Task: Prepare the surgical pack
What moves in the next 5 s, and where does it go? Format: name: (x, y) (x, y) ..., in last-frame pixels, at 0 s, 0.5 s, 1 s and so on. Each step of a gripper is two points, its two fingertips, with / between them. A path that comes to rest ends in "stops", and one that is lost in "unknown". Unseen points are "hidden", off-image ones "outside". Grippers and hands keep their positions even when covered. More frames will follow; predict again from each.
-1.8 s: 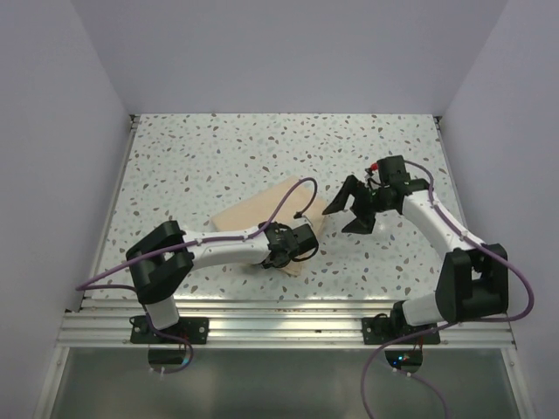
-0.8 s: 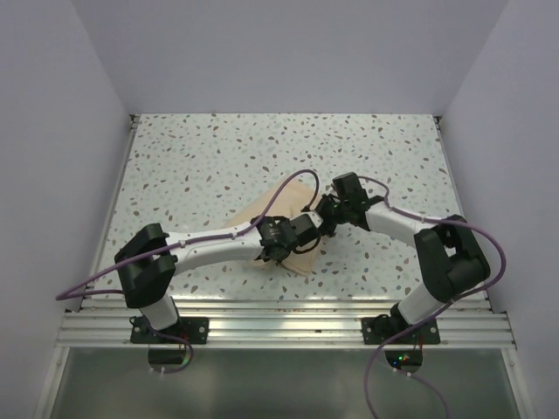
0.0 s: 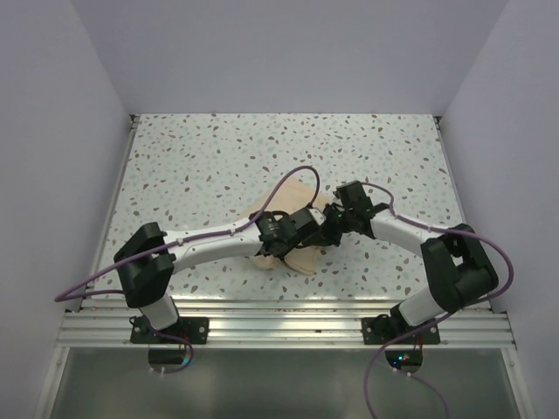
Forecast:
robot's left gripper: (276, 243)/(277, 244) (279, 244)/(280, 245) (278, 241)/(279, 242) (283, 244)/(284, 245) stops
robot's right gripper: (303, 242)/(303, 243) (292, 235)/(292, 236) (276, 223)/(278, 226) (294, 229)/(297, 232) (302, 242)/(302, 242) (281, 231)/(281, 231) (283, 232)/(283, 232) (304, 240)/(304, 240) (284, 243)/(284, 243) (289, 235)/(289, 235) (304, 231)/(304, 231)

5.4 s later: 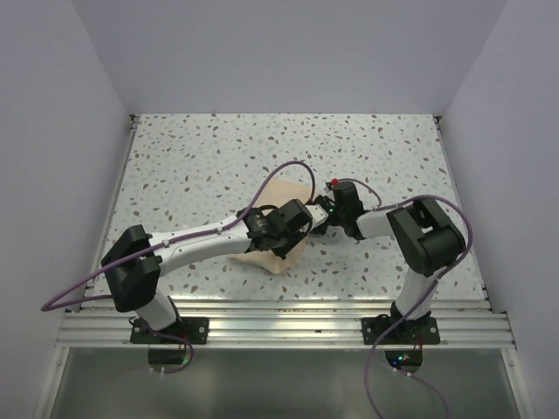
robot's left gripper: (285, 246)/(286, 247) (283, 246)/(284, 247) (282, 248)/(283, 249) (283, 248)/(284, 249) (284, 253)/(285, 254) (282, 257)/(290, 269) (297, 221)/(297, 222) (293, 255)/(293, 255) (296, 251)/(296, 251) (288, 272)/(288, 272) (281, 251)/(281, 251)
robot's right gripper: (291, 225)/(291, 225) (303, 216)/(304, 217) (310, 211)/(326, 223) (301, 195)/(311, 212) (307, 207)/(307, 207) (310, 211)/(316, 217) (315, 193)/(319, 196) (300, 221)/(300, 221) (301, 211)/(301, 211) (301, 234)/(301, 234) (299, 218)/(299, 218)

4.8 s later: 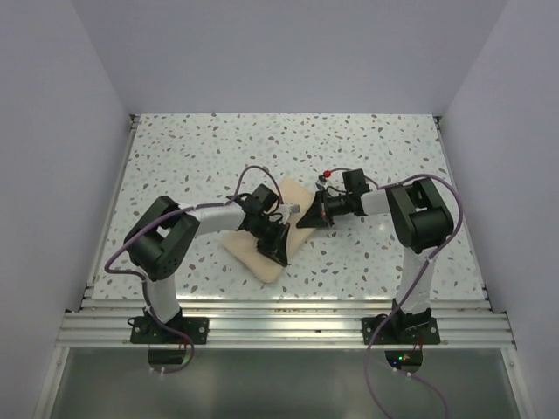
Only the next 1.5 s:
beige folded cloth: (272, 230) (275, 200) (281, 191) (281, 192)
robot's left gripper: (285, 263)/(285, 263) (273, 231)/(273, 231) (252, 233)/(254, 234) (236, 224)/(247, 226)
robot's right gripper: (298, 226)/(298, 226) (298, 210)/(298, 210) (302, 206)/(302, 206) (326, 215)/(339, 219)

